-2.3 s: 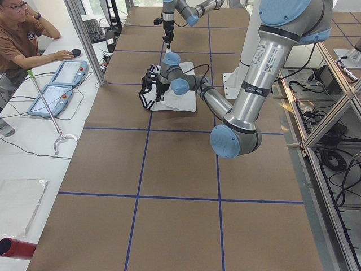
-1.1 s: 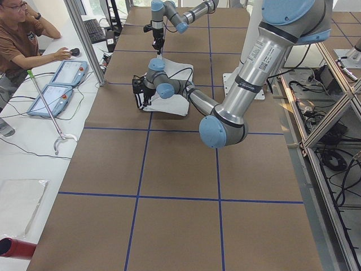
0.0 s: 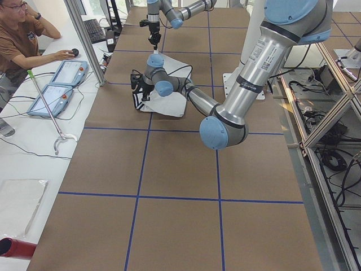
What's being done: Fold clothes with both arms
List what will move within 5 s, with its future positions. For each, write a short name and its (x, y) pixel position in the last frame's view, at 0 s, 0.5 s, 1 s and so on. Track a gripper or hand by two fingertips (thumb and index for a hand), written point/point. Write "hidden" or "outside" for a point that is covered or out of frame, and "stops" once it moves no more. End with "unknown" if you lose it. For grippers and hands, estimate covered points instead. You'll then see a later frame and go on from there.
human hand on the right: (69, 54)/(74, 53) (69, 53)/(74, 53) (69, 53)/(74, 53) (70, 53)/(74, 53) (70, 53)/(74, 53) (70, 53)/(74, 52) (69, 52)/(73, 49) stops
robot's left gripper: (144, 101)/(144, 100) (145, 101)/(145, 101) (145, 101)/(145, 100) (144, 101)/(144, 99) (142, 104)/(140, 93) (142, 103)/(140, 91) (143, 97)/(140, 85) (142, 96)/(140, 83) stops
robot's right gripper: (156, 50)/(156, 50) (156, 49)/(156, 49) (156, 50)/(156, 50) (156, 51)/(157, 50) (156, 50)/(160, 48) (171, 59)/(175, 55) (179, 66)/(182, 62) (183, 69)/(185, 64) (184, 68)/(186, 65) (185, 66)/(185, 66) (189, 57)/(189, 57)

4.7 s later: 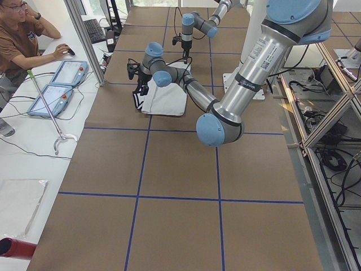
white shirt with black trim: (163, 90) (172, 82) (183, 77) (194, 74) (204, 71) (204, 72) (203, 72) (203, 72) (203, 72) (203, 72) (198, 75)
human hand on the right: (65, 50)/(69, 46) (68, 52)/(72, 50) (70, 53)/(74, 51) (70, 53)/(75, 51) (71, 53)/(76, 51) (70, 53)/(75, 51) (70, 53)/(74, 51) (68, 52)/(72, 50) (65, 51)/(68, 47) (67, 51)/(71, 49) (69, 51)/(73, 49)
robot's left gripper: (142, 95)/(139, 83) (143, 92)/(142, 80) (147, 92)/(147, 80) (150, 93)/(150, 81) (155, 92)/(156, 80) (184, 91)/(182, 80) (202, 97)/(198, 87) (202, 98)/(199, 89) (202, 99)/(199, 90) (201, 96)/(200, 93) (199, 93)/(199, 93)
robot's right gripper: (186, 64)/(186, 64) (192, 53)/(193, 53) (210, 49)/(210, 49) (235, 52)/(235, 52) (233, 55)/(233, 50) (214, 51)/(216, 47) (201, 47)/(204, 44) stops

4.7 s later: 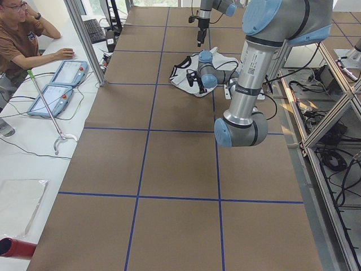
white shirt with black trim: (203, 72) (195, 76) (187, 81) (179, 84) (170, 86) (167, 87) stops
robot's left gripper: (201, 94)/(201, 93) (193, 95)/(193, 94) (171, 99)/(171, 98) (143, 100)/(143, 99) (134, 95)/(134, 95) (126, 98)/(127, 93) (131, 103)/(133, 92) (140, 102)/(142, 91) (142, 104)/(144, 92) stops
robot's right gripper: (199, 47)/(202, 44) (198, 48)/(201, 45) (195, 49)/(198, 46) (194, 49)/(197, 46) (194, 50)/(197, 47) (193, 52)/(196, 48) (190, 60)/(192, 53) (186, 71)/(187, 63) (185, 81)/(185, 72) (189, 83)/(188, 73) (190, 83)/(188, 73)

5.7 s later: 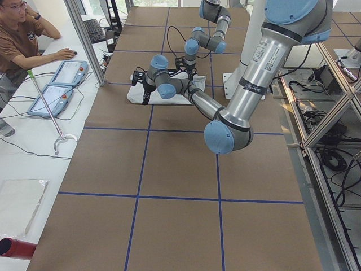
robot's right gripper: (190, 81)/(188, 70) (190, 73)/(187, 64) (189, 66)/(186, 57) (183, 70)/(180, 61) (177, 79)/(174, 69) (175, 81)/(172, 71) (175, 80)/(172, 70) (175, 80)/(172, 70) (173, 77)/(170, 67) (170, 69)/(168, 59) (169, 64)/(166, 55)

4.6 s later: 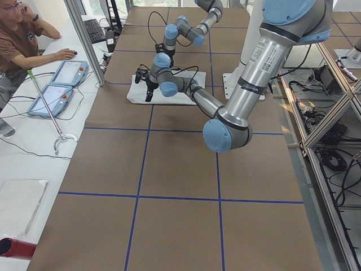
robot's left gripper: (147, 101)/(149, 89) (147, 101)/(149, 89) (147, 102)/(149, 90) (147, 103)/(149, 91) (147, 102)/(149, 91) (147, 102)/(149, 90) (147, 101)/(149, 90) (148, 100)/(150, 89) (157, 95)/(159, 83) (179, 96)/(178, 84) (194, 102)/(189, 91)
robot's right gripper: (170, 68)/(168, 58) (168, 64)/(166, 55) (159, 71)/(157, 61) (154, 78)/(152, 68) (155, 80)/(153, 70) (151, 74)/(148, 65) (146, 67)/(144, 58) (146, 65)/(144, 57) (153, 60)/(152, 53) (162, 55)/(163, 49) (167, 54)/(168, 49)

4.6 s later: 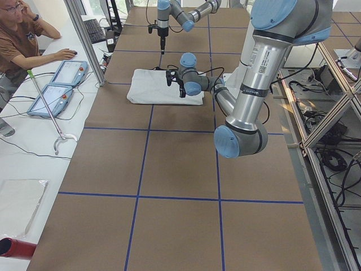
robot's left gripper: (181, 97)/(180, 84) (194, 102)/(189, 91) (198, 107)/(192, 97) (201, 106)/(196, 97) (204, 104)/(199, 96) (205, 105)/(200, 97) (205, 105)/(200, 98) (205, 105)/(200, 98) (204, 105)/(200, 99) (201, 103)/(200, 101) (200, 103)/(198, 100)

